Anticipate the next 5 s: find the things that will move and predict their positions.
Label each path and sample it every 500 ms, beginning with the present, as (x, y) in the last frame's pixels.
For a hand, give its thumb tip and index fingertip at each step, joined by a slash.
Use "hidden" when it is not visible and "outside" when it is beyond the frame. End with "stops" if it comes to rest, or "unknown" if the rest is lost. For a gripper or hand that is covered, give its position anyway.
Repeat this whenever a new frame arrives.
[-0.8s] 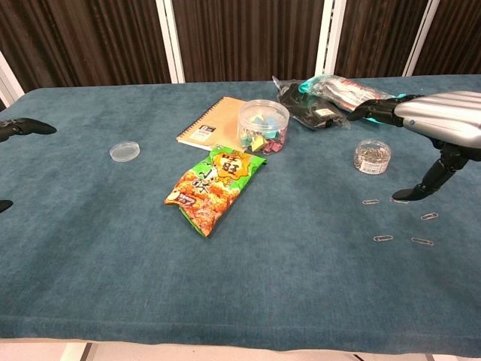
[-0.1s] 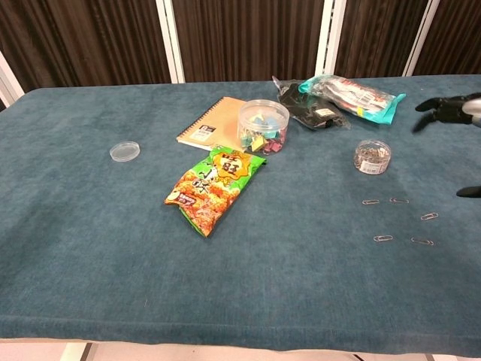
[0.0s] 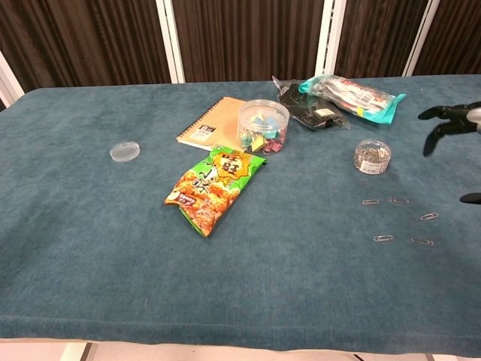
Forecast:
silver paper clip: (383, 238) (383, 238) (383, 238) (385, 239) (386, 241) (386, 237) (392, 167) (388, 151) (384, 141) (377, 151) (374, 154)
right hand: (461, 199)/(426, 154) (424, 226)/(401, 196) (397, 243)/(384, 226) (389, 244)/(385, 234) (388, 243)/(391, 238) (388, 240)/(392, 235) (394, 169)/(396, 164) (388, 154)/(392, 149) (384, 143)/(389, 139) (387, 143)/(383, 133) (434, 139)/(415, 95)

